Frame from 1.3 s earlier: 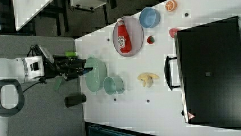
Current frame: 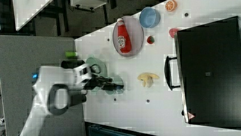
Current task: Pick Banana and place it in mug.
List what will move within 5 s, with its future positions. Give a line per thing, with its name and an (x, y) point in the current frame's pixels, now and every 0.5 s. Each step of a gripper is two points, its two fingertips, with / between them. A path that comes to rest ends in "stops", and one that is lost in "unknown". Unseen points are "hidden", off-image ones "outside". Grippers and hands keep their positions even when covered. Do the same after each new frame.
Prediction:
yellow peeled toy banana: (148, 79) (148, 79) (148, 79) (147, 77) (146, 75) (131, 77) (116, 80) (105, 84) (94, 88) (96, 88) (104, 86)
black robot gripper: (124, 87)/(112, 80) (136, 83)/(127, 79) (148, 80)/(142, 77) (151, 79)/(146, 77) (151, 79)/(147, 77) (137, 82)/(133, 80) (123, 86)/(118, 84) (111, 89)/(107, 88) (99, 92)/(95, 92) (100, 93)/(96, 92) (107, 92)/(102, 92)

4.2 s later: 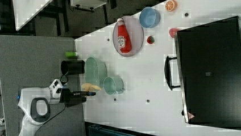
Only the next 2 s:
yellow peeled toy banana: (90, 89) (99, 87) (107, 86) (112, 85) (112, 85)
black robot gripper: (96, 94)/(91, 93) (102, 93)/(98, 92) (109, 92)/(105, 91) (107, 89)/(101, 88) (94, 84)/(84, 81)

